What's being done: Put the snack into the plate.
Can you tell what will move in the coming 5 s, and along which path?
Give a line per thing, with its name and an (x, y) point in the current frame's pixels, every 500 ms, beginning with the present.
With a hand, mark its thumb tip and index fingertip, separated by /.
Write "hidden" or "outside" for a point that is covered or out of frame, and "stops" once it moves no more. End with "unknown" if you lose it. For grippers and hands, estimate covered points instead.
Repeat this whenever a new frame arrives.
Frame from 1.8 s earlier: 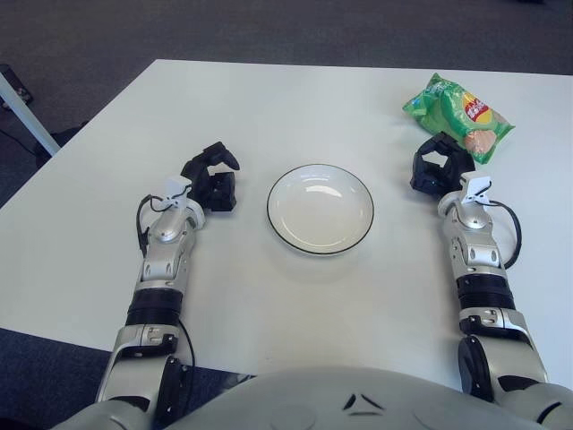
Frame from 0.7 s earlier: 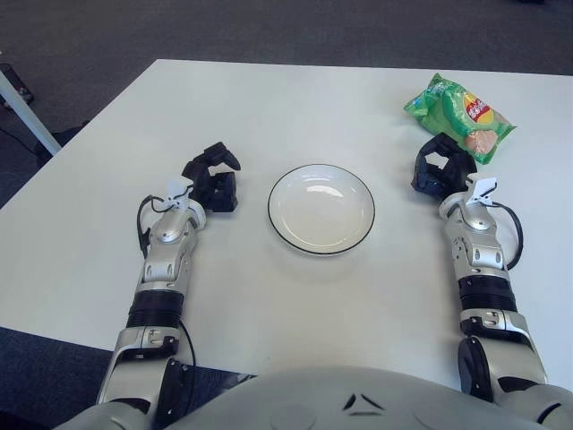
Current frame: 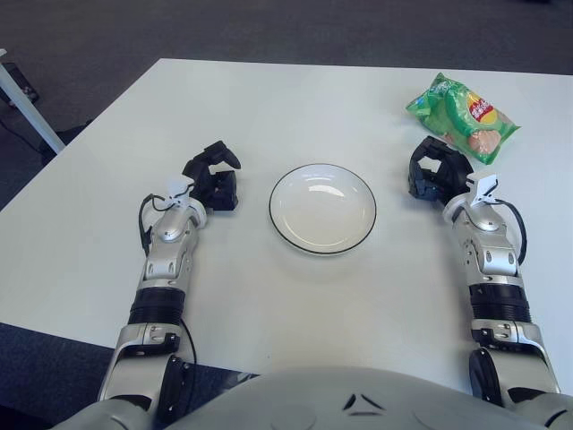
right robot hand: (412, 166)/(412, 159) (420, 145)/(421, 139) (426, 127)/(431, 122) (438, 116)/(449, 104) (457, 105)/(475, 85) (459, 110)/(477, 82) (458, 116)/(475, 80) (459, 110)/(475, 72) (456, 106)/(473, 70) (448, 106)/(463, 76) (438, 114)/(452, 88)

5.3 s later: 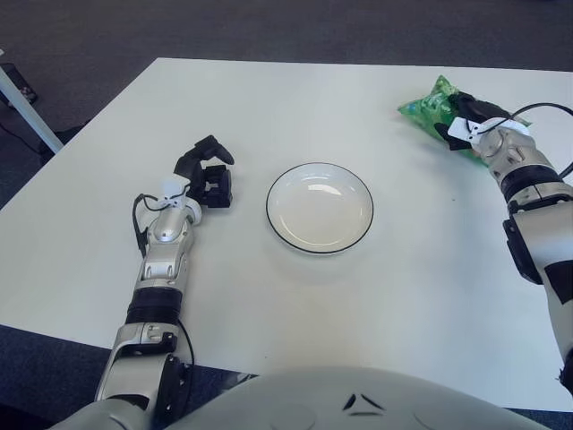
green chip bag: (458, 120) (453, 125) (447, 130) (442, 136) (441, 142) (441, 143) (441, 143) (438, 143) (434, 142) stops
right robot hand: (435, 125)/(449, 99) (436, 135)/(439, 106) (436, 146)/(429, 114) (441, 152)/(426, 117) (450, 152)/(433, 111) (452, 131)/(444, 84) (432, 142)/(426, 98) (427, 153)/(421, 113) (418, 158)/(413, 118) (416, 155)/(413, 116) (416, 153)/(416, 117)

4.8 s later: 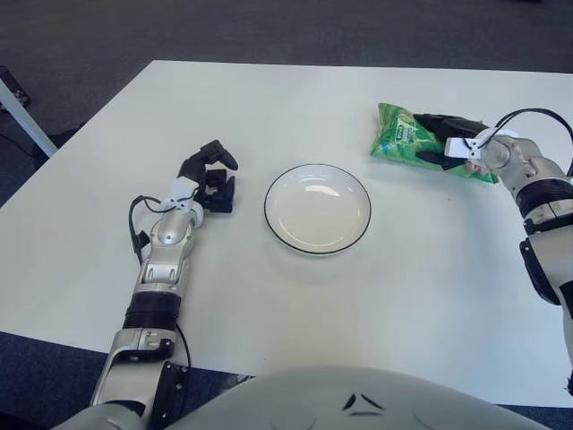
green chip bag: (432, 142) (435, 142) (436, 140) (439, 136) (441, 132) (428, 105) (406, 102) (383, 108) (360, 128) (337, 148) (324, 165)
right robot hand: (416, 154)/(414, 116) (415, 151)/(419, 117) (420, 149)/(429, 113) (426, 148)/(437, 109) (427, 143)/(438, 104) (416, 120)/(426, 73) (402, 119)/(402, 70) (386, 126)/(377, 76) (369, 143)/(350, 96) (352, 160)/(324, 116) (343, 175)/(308, 134)

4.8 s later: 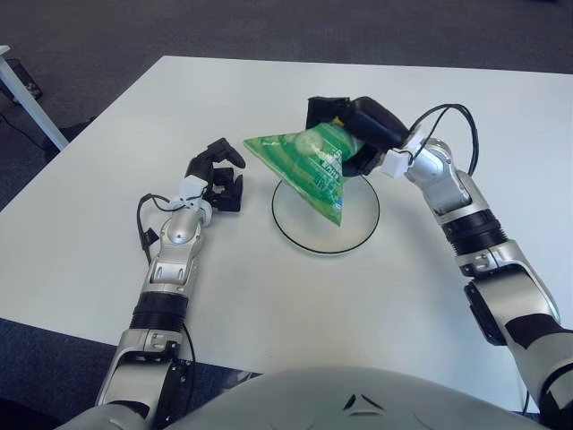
green chip bag: (323, 159) (324, 175) (326, 190) (325, 199) (324, 207) (325, 205) stops
right robot hand: (342, 170)/(308, 128) (344, 183)/(307, 143) (347, 195)/(306, 158) (349, 209)/(306, 169) (352, 223)/(307, 178) (368, 220)/(303, 172) (384, 217)/(299, 167) (408, 189)/(319, 124) (420, 171)/(333, 96) (424, 159)/(342, 77) (391, 153)/(348, 89)

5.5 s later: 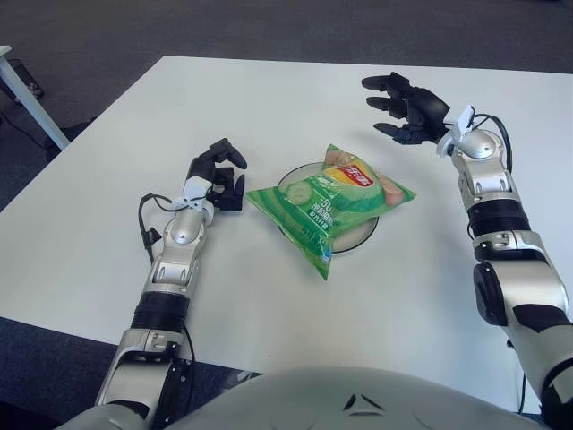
right robot hand: (374, 125)/(362, 82) (383, 137)/(380, 104) (392, 149)/(398, 125) (400, 160)/(416, 147) (402, 168)/(422, 145) (401, 168)/(422, 144) (400, 164)/(418, 144) (400, 157)/(405, 149) (400, 161)/(404, 150) (401, 157)/(405, 148) (401, 153)/(404, 148)

